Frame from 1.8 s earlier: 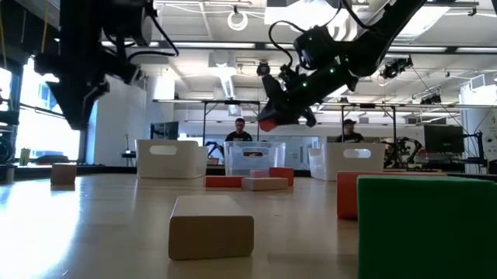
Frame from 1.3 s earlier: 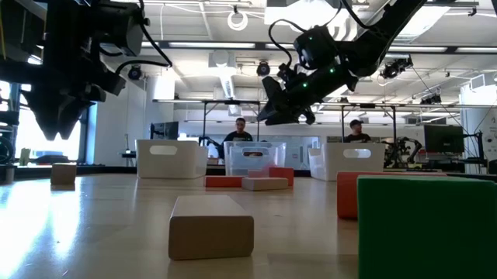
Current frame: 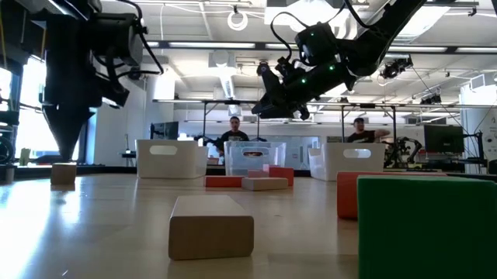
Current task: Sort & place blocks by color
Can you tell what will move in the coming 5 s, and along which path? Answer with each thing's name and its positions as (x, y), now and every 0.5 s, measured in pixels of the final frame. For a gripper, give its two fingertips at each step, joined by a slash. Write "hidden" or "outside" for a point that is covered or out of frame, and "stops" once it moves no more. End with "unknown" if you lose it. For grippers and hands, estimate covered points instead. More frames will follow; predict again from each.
plain wooden block: (64, 174) (66, 173) (69, 171) (71, 170) (70, 170) (47, 173) (43, 174) (43, 174) (46, 174) (64, 168) (100, 149)
robot's left gripper: (67, 156)/(69, 158) (63, 167)/(64, 169) (65, 167)/(65, 169) (70, 166)/(70, 167) (69, 168)/(67, 171) (62, 175)/(59, 181) (70, 168)/(71, 170) (47, 158)/(57, 164) (33, 175)/(46, 180) (43, 179)/(47, 183) (105, 157)/(108, 155)
robot's right gripper: (252, 112)/(259, 116) (252, 112)/(259, 116) (252, 112)/(259, 116) (252, 112)/(259, 116) (252, 112)/(259, 116) (252, 112)/(259, 116) (252, 112)/(259, 116) (252, 114)/(258, 118) (253, 116)/(259, 121) (253, 116)/(259, 121) (242, 95)/(243, 105)

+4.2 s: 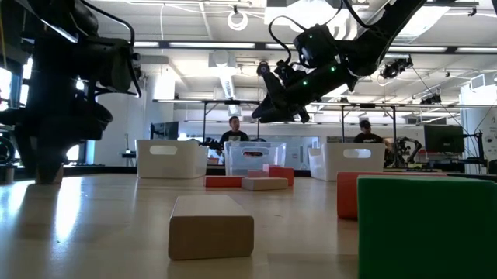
plain wooden block: (48, 174) (74, 164) (129, 128) (170, 100) (179, 81) (184, 71) (189, 68) (193, 66) (195, 64) (195, 64) (199, 71)
robot's left gripper: (32, 178)/(44, 184) (47, 178)/(49, 181) (140, 135)/(143, 129) (176, 108)/(175, 101) (185, 86)/(184, 83) (182, 86)/(181, 86) (195, 75)/(193, 77) (198, 72)/(197, 75) stops
robot's right gripper: (253, 116)/(259, 121) (249, 114)/(255, 119) (238, 73)/(236, 86) (229, 45)/(228, 65) (213, 7)/(211, 28) (210, 40)/(216, 55) (213, 50)/(222, 66) (209, 50)/(219, 68) (200, 52)/(211, 71) (195, 49)/(206, 69) (189, 59)/(199, 77)

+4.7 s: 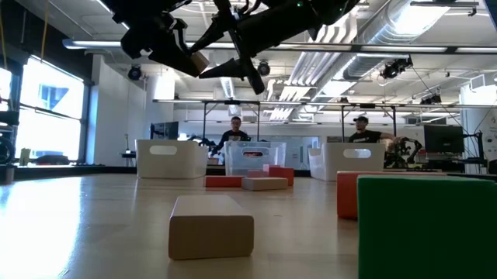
plain wooden block: (196, 64) (202, 75) (208, 87) (235, 99) (294, 109) (328, 115) hidden hidden hidden hidden hidden
robot's left gripper: (201, 71)/(199, 73) (201, 71)/(199, 74) (202, 69)/(199, 73) (195, 77)/(194, 78) stops
robot's right gripper: (187, 53)/(198, 74) (191, 63)/(198, 75) (194, 69)/(201, 80) (220, 106)/(226, 112) (282, 117)/(289, 117) (336, 130)/(342, 127) (342, 139)/(349, 135) (340, 132)/(349, 130) (334, 107)/(343, 110) (338, 76)/(344, 88) (350, 62)/(350, 86)

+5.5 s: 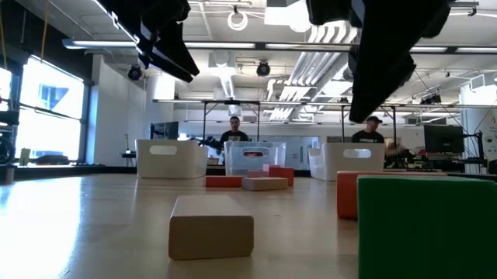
long red block: (392, 195) (393, 195) (389, 192) (341, 159) (266, 108) (253, 106) (254, 121) (249, 150) (247, 169) (250, 170) (253, 170)
robot's left gripper: (193, 80)/(198, 74) (193, 80)/(198, 74) (193, 80)/(198, 74) (193, 80)/(198, 73) (182, 89)/(185, 83) (146, 102)/(143, 95) (136, 109)/(132, 100) (178, 88)/(177, 77) (176, 91)/(176, 80) (173, 92)/(171, 80) (143, 76)/(128, 52)
robot's right gripper: (358, 98)/(356, 121) (386, 174)/(378, 185) (395, 218)/(391, 218) (310, 152)/(313, 158) (253, 104)/(257, 109) (250, 101)/(255, 104) (248, 124)/(253, 126) (248, 128)/(258, 133) (246, 109)/(257, 116) (249, 115)/(260, 122) (245, 114)/(256, 121)

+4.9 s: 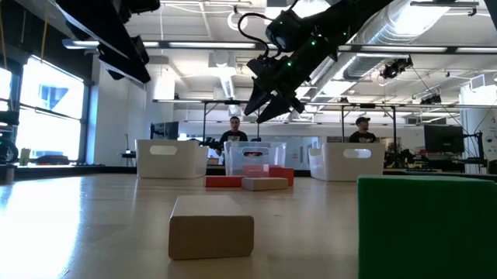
flat green block: hidden hidden hidden hidden hidden hidden hidden hidden hidden (170, 143) (183, 136)
robot's left gripper: (150, 79)/(137, 58) (84, 50)/(39, 9) (7, 44)/outside outside outside outside outside outside outside (177, 144)/(174, 145) (193, 126)/(195, 128)
robot's right gripper: (246, 114)/(257, 121) (241, 111)/(252, 119) (240, 111)/(251, 118) (240, 111)/(251, 118) (240, 111)/(252, 118) (240, 111)/(251, 118) (240, 111)/(251, 118) (237, 100)/(248, 110) (256, 52)/(263, 65) (277, 46)/(282, 59) (278, 42)/(283, 57)

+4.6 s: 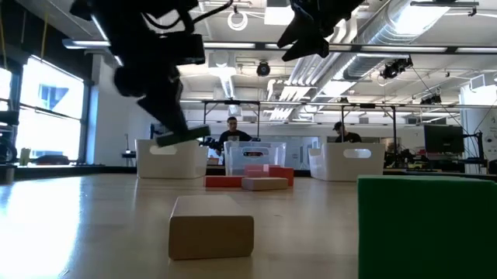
small red block: (281, 177) (281, 177) (281, 177) (281, 177) (281, 177) (281, 177) (278, 172) (275, 166) (272, 161) (256, 134) (253, 118)
robot's left gripper: (188, 136)/(187, 138) (190, 127)/(192, 129) (180, 133)/(183, 135) (177, 136)/(183, 137) (177, 137)/(185, 137) (184, 138)/(191, 136) (183, 138)/(190, 136) (183, 138)/(191, 136) (184, 138)/(191, 136) (195, 132)/(202, 130) (206, 128)/(212, 123)
robot's right gripper: (278, 47)/(283, 60) (278, 38)/(283, 54) (278, 25)/(283, 45) (270, 81)/(278, 90) (268, 117)/(279, 122) (271, 147)/(285, 151) (275, 169)/(289, 172) (280, 178)/(286, 178) (273, 166)/(279, 168) (243, 122)/(249, 127) (249, 117)/(255, 120)

